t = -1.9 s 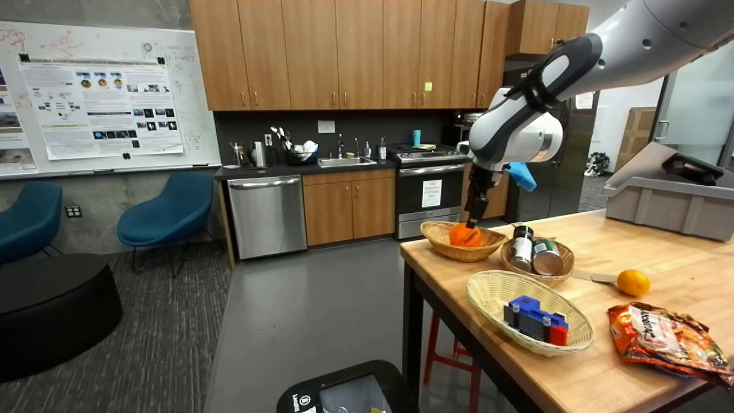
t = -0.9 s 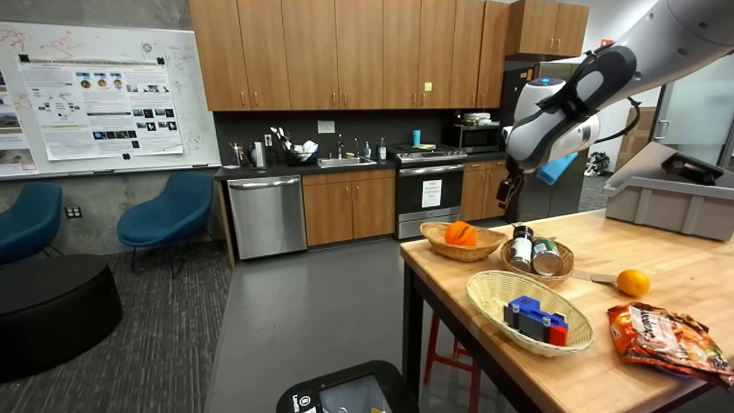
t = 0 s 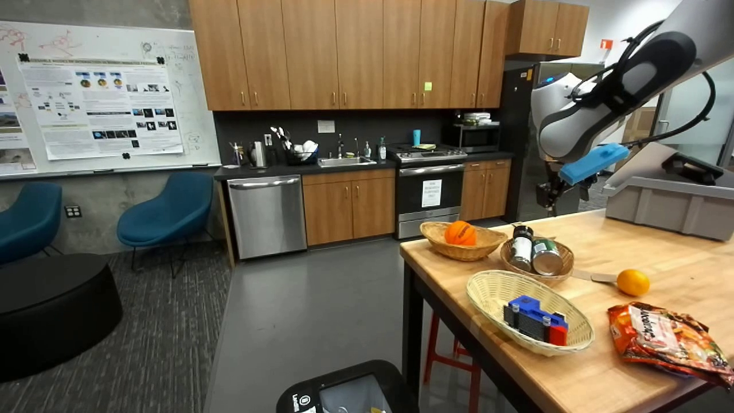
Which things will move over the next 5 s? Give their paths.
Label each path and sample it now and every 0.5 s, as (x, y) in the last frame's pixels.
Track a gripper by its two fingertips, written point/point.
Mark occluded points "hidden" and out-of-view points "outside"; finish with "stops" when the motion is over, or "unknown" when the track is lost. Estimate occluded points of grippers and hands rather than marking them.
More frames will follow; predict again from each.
gripper: (584, 201)/(555, 216) (596, 208)/(565, 223) (597, 208)/(565, 223) (597, 209)/(565, 224) (609, 226)/(576, 241) (636, 271)/(597, 284) (642, 286)/(615, 296) (627, 291)/(624, 292) (586, 293)/(586, 293) (600, 312)/(599, 312) (629, 311)/(629, 311)

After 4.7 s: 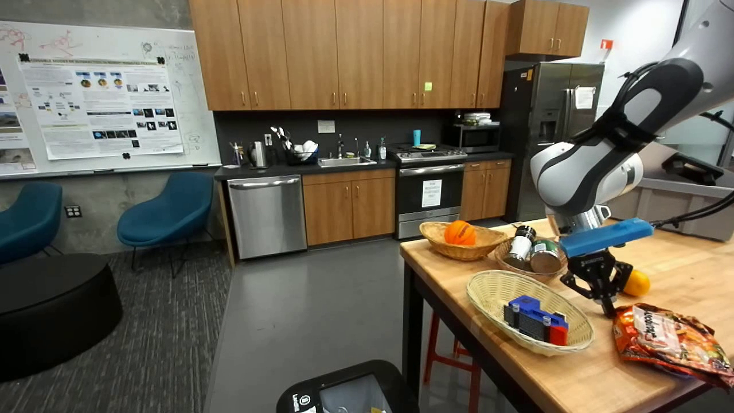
orange fruit: (633, 282) (634, 283) (641, 280) (670, 288) (691, 295) (694, 296) (690, 296) stops
gripper: (611, 316)/(611, 316) (632, 303)/(632, 304) (628, 285)/(627, 285) (640, 290)/(640, 290) (644, 288)/(644, 288) (632, 276)/(631, 276) (607, 270)/(607, 270) (576, 256)/(575, 256) (569, 255)/(569, 255) (559, 248)/(559, 248) (559, 247)/(559, 247)

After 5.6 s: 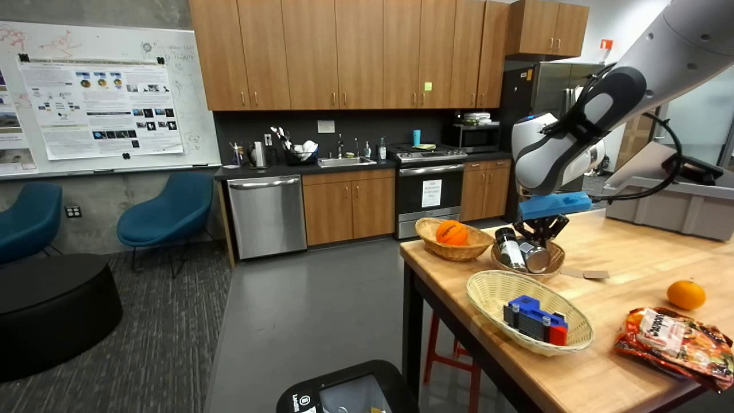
round brown wicker basket: (528, 260) (531, 260) (571, 262) (609, 262) (635, 261) (642, 259) (639, 256) stops
spice bottle with black cap: (510, 250) (514, 249) (554, 247) (588, 244) (611, 243) stops
tin can with green label: (533, 256) (531, 255) (570, 254) (607, 253) (631, 252) stops
beige knife: (581, 273) (585, 274) (625, 280) (666, 284) (694, 283) (702, 280) stops
gripper: (543, 252)/(542, 252) (546, 259)/(546, 259) (584, 264)/(584, 264) (627, 266)/(626, 266) (657, 265)/(656, 265) (665, 261)/(662, 262) (664, 255)/(652, 259) (658, 238)/(628, 247) (654, 212)/(616, 227) (611, 204)/(575, 217) (557, 208)/(524, 218)

